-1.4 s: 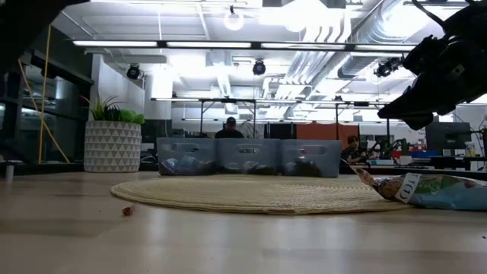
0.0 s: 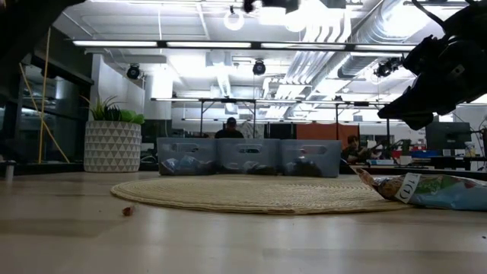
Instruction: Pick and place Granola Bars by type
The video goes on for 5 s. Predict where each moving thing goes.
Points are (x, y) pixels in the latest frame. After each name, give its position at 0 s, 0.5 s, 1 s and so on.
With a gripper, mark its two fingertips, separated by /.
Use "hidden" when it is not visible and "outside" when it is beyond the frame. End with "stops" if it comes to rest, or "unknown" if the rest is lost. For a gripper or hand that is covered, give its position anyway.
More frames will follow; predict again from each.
granola bar in pale wrapper: hidden hidden hidden (245, 142) (247, 142) (248, 143) (248, 143) (252, 160) stops
robot's left gripper: (296, 6)/(303, 1) (254, 70)/(262, 68) (247, 131)/(255, 130) (244, 140)/(252, 139) (248, 141)/(255, 139) (250, 149)/(258, 146) (248, 150)/(261, 146) (269, 115)/(281, 108) (298, 12)/outside outside outside

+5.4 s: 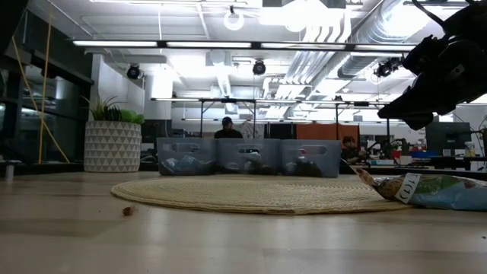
blue-green granola bar with white label: (431, 192) (431, 192) (431, 192) (431, 192) (432, 192) (432, 192) (434, 188) (436, 169) hidden hidden hidden
robot's left gripper: outside outside (448, 84)/(457, 79) (480, 119)/outside (440, 181)/(452, 191) (449, 196)/(462, 207) (465, 210)/(478, 218) (468, 133)/(476, 132) outside outside outside

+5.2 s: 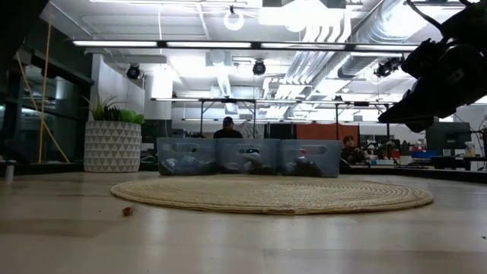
blue-green granola bar with white label: hidden (240, 74) (245, 104) (247, 134) (246, 149) (245, 161) stops
robot's left gripper: outside (249, 57)/(252, 56) (245, 117)/(249, 117) (244, 142)/(248, 142) (240, 144)/(252, 143) (249, 122)/(264, 119) (251, 51)/(263, 43) (252, 1)/outside outside outside (150, 31)/(147, 12)

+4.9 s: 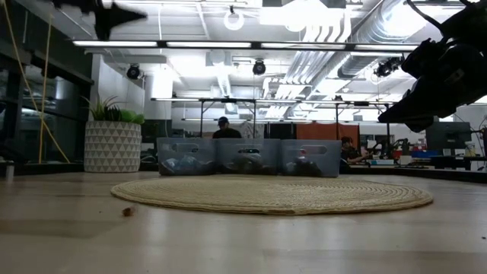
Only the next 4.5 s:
robot's left gripper: (149, 12)/outside (146, 80)/(141, 66) (145, 49)/(135, 34) (128, 43)/(116, 28) (123, 66)/(107, 55) (119, 79)/(102, 69) (122, 74)/(106, 63) (113, 78)/(112, 78) (116, 88)/(115, 88) (116, 89)/(115, 88)

